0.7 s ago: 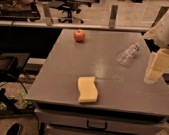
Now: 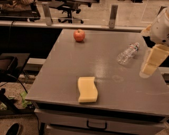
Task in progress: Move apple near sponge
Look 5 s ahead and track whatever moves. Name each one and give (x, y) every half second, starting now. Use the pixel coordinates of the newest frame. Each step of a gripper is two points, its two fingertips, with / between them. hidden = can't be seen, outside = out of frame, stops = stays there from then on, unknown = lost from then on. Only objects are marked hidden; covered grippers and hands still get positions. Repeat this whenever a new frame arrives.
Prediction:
robot gripper: (143, 76)/(142, 33) (130, 61)/(131, 26) (117, 52)/(121, 22) (106, 46)/(112, 20) (95, 44)/(103, 20) (86, 43)/(96, 21) (80, 42)/(90, 22) (76, 42)/(86, 23) (73, 42)/(83, 24) (73, 41)/(82, 27) (75, 40)/(80, 31)

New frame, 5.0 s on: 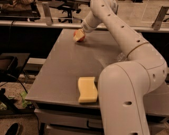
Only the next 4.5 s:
red apple: (79, 35) (82, 35) (84, 35) (86, 38) (88, 44) (90, 51) (90, 56) (90, 61) (90, 64) (90, 65)
robot gripper: (75, 40)/(80, 31) (78, 40)/(82, 31) (81, 40)/(85, 31) (84, 43)/(87, 33) (88, 51)/(89, 39) (91, 58)/(90, 45) (92, 63)/(89, 50) (94, 69)/(88, 55) (94, 71)/(88, 57) (98, 74)/(86, 53)

